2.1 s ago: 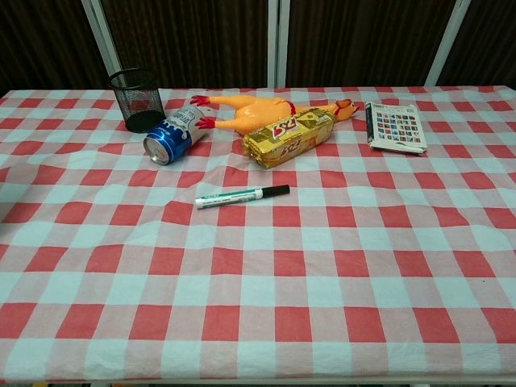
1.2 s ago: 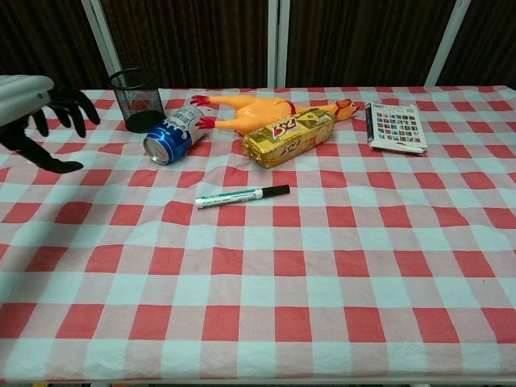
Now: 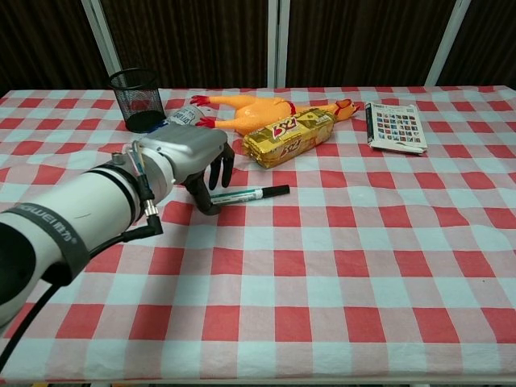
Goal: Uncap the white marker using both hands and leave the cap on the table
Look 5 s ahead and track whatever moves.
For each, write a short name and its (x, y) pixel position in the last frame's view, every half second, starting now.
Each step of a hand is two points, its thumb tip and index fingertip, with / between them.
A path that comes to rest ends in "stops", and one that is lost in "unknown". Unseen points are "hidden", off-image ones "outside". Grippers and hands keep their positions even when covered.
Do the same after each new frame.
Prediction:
white marker: (235, 197) (235, 197) (235, 197) (235, 198) (236, 196) (247, 189) (269, 174) (280, 160) (278, 154) (272, 152) (273, 153)
black marker cap: (276, 191) (276, 191) (276, 191) (276, 194) (277, 191) (290, 181) (314, 168) (327, 155) (325, 148) (319, 146) (321, 147)
left robot hand: (218, 210)/(225, 185) (219, 209)/(226, 185) (218, 210)/(222, 190) (216, 210)/(220, 193) (216, 208)/(220, 192) (228, 202)/(231, 185) (250, 186)/(253, 170) (261, 171)/(264, 156) (258, 166)/(261, 150) (253, 164)/(256, 148) (255, 164)/(257, 149)
right robot hand: outside outside outside outside outside outside (433, 125)/(401, 73) (385, 137)/(362, 94) (343, 151)/(329, 118) (327, 161)/(318, 135) (323, 160)/(318, 137)

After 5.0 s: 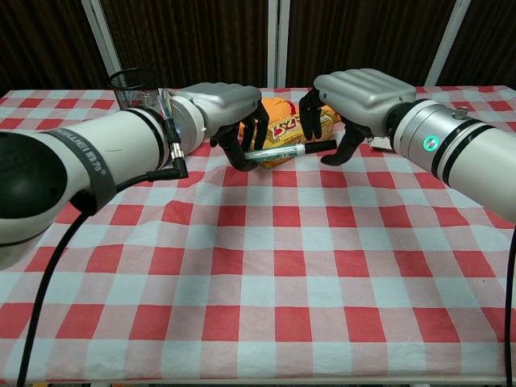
white marker: (273, 153) (275, 154) (275, 156) (275, 158) (277, 160) (276, 161) (270, 159) (252, 162) (237, 172) (232, 180) (227, 187)
black marker cap: (321, 147) (322, 148) (322, 150) (323, 153) (324, 155) (323, 157) (329, 156) (342, 158) (347, 182) (348, 194) (349, 196)
left robot hand: (255, 164)/(257, 149) (256, 166)/(259, 150) (256, 168)/(258, 153) (256, 169)/(259, 153) (257, 171)/(260, 156) (256, 171)/(259, 156) (250, 170)/(252, 154) (232, 173)/(233, 158) (217, 183)/(219, 168) (211, 190)/(215, 175) (205, 196)/(210, 180)
right robot hand: (323, 160)/(318, 137) (321, 160)/(320, 141) (321, 159)/(322, 144) (322, 163)/(323, 146) (321, 166)/(324, 149) (319, 167)/(325, 153) (324, 166)/(331, 154) (337, 169)/(345, 156) (348, 189)/(353, 173) (395, 171)/(395, 134) (467, 127)/(465, 57)

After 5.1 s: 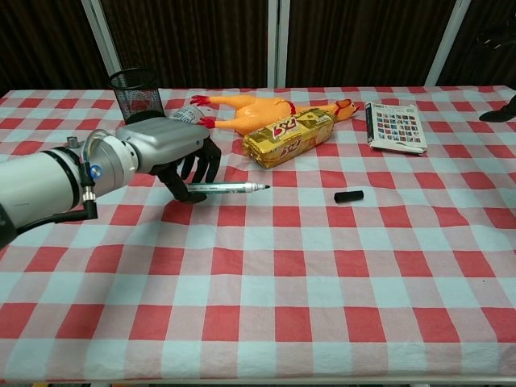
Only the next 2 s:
white marker: (226, 188) (214, 205) stops
left robot hand: (204, 197)/(209, 181) (192, 209)/(202, 189) (143, 157)/(154, 116) (75, 119)/(84, 65) outside
right robot hand: (481, 118)/(479, 42) (484, 123)/(485, 46) (489, 119)/(492, 38) outside outside

